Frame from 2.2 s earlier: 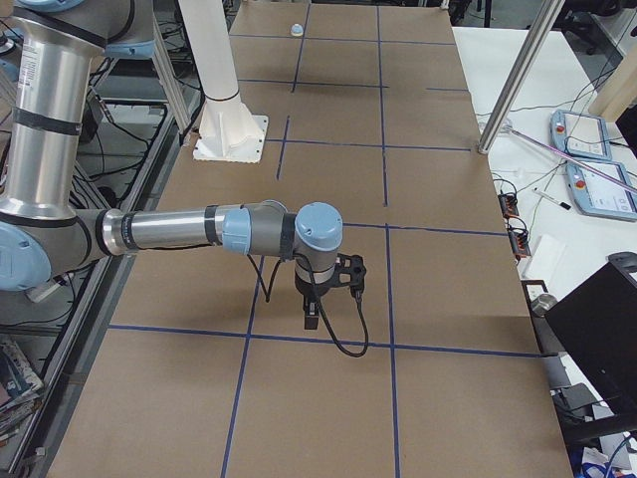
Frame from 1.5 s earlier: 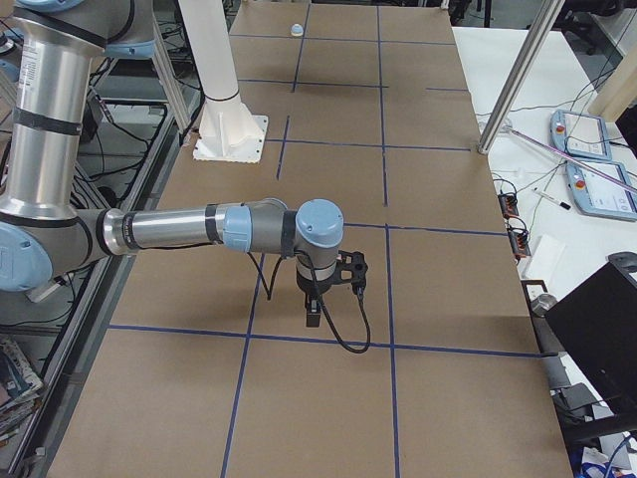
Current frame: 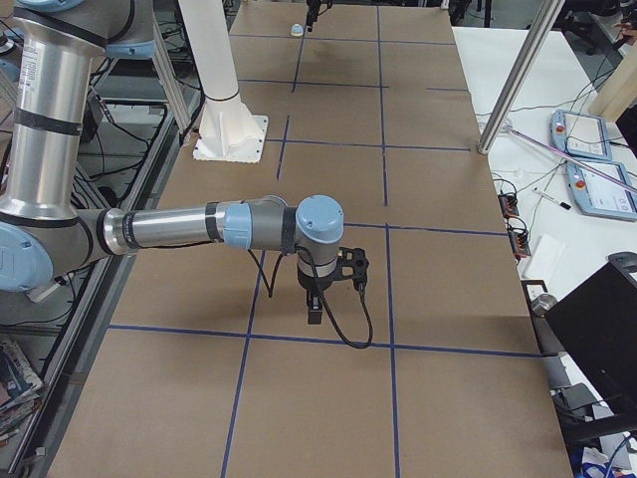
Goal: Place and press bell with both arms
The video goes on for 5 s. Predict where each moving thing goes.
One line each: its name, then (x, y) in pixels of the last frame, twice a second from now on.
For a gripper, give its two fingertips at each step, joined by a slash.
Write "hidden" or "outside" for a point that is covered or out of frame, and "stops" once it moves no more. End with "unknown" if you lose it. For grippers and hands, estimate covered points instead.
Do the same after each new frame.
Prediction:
small blue and white bell: (297, 30) (297, 30) (297, 30) (297, 30) (297, 30) (300, 30) (303, 31) (324, 42) (344, 53) (355, 78) (360, 110)
left gripper: (310, 32)/(309, 30) (303, 32)/(303, 30) (296, 33)/(297, 30) (294, 33)/(295, 30) (295, 34)/(296, 31) (297, 34)/(298, 31) (300, 34)/(301, 31) (321, 45)/(322, 42) (343, 57)/(343, 54) (355, 82)/(354, 79) (361, 115)/(360, 111)

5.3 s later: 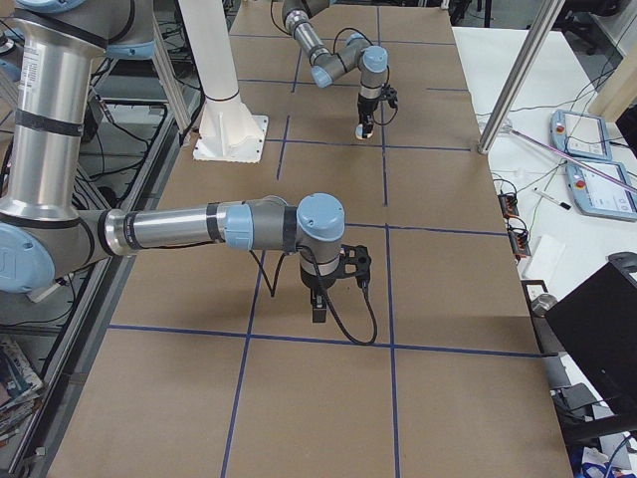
left gripper: (365, 136)/(364, 132) (366, 141)/(366, 137) (368, 131)/(368, 127) (371, 94)/(371, 90) (372, 69)/(372, 66) outside outside outside outside outside outside
right gripper: (318, 323)/(320, 319) (320, 321)/(320, 318) (327, 312)/(327, 309) (345, 285)/(345, 282) (357, 249)/(357, 246) (355, 196)/(356, 194) (355, 158)/(357, 156) (360, 149)/(362, 147) (366, 140)/(367, 138) stops

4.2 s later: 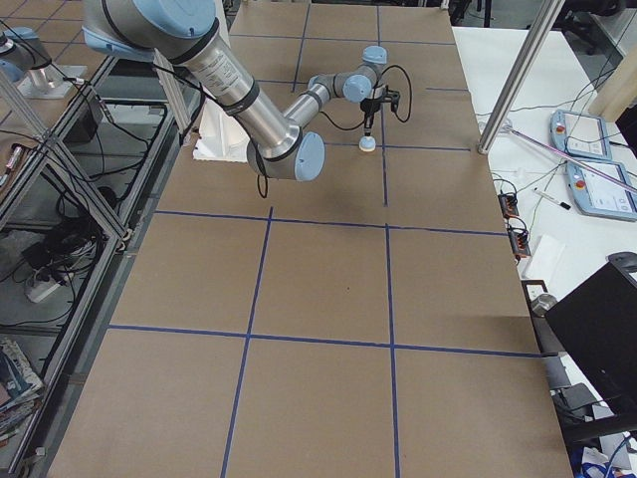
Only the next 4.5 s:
right gripper: (367, 136)/(368, 135) (367, 138)/(368, 137) (366, 139)/(367, 138) (379, 143)/(380, 142) (391, 146)/(393, 145) (383, 190)/(385, 188) (366, 253)/(367, 250) (348, 316)/(348, 312) (337, 342)/(337, 338) (331, 347)/(331, 343)

